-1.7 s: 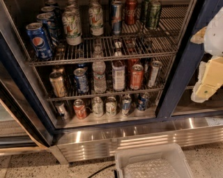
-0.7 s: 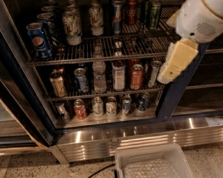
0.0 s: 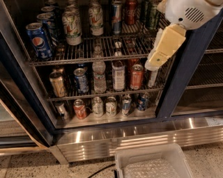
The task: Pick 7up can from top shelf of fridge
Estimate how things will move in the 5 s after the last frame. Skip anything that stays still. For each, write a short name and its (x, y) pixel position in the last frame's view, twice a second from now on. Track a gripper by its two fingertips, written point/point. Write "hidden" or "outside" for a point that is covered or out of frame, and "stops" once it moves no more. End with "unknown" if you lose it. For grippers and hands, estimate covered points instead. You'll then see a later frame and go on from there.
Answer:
robot gripper with yellow fingers: (150, 69)/(158, 8) (132, 70)/(148, 16) (114, 72)/(137, 24) (106, 73)/(132, 27) (100, 72)/(128, 28) (91, 65)/(120, 23) (85, 59)/(116, 20) (74, 58)/(105, 23) (71, 57)/(102, 22) (68, 55)/(100, 22) (66, 53)/(97, 22)

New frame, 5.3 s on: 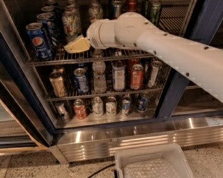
white and green 7up can: (72, 28) (72, 28) (72, 28) (72, 28) (72, 28) (72, 28) (72, 28) (73, 28) (75, 28) (77, 28) (78, 27)
robot gripper with yellow fingers: (65, 49)/(95, 21) (64, 47)/(94, 20) (63, 41)/(91, 19) (61, 40)/(87, 20) (63, 37)/(81, 24) (64, 36)/(80, 26) (64, 37)/(80, 27) (65, 37)/(81, 27) (67, 37)/(83, 27) (69, 36)/(85, 27) (69, 35)/(86, 26)

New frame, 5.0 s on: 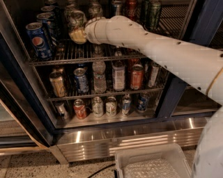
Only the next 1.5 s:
white and green 7up can: (78, 27) (75, 25) (74, 23) (83, 27)
robot gripper with yellow fingers: (69, 35)/(86, 26) (66, 32)/(84, 24) (64, 31)/(83, 22) (74, 34)/(91, 25)

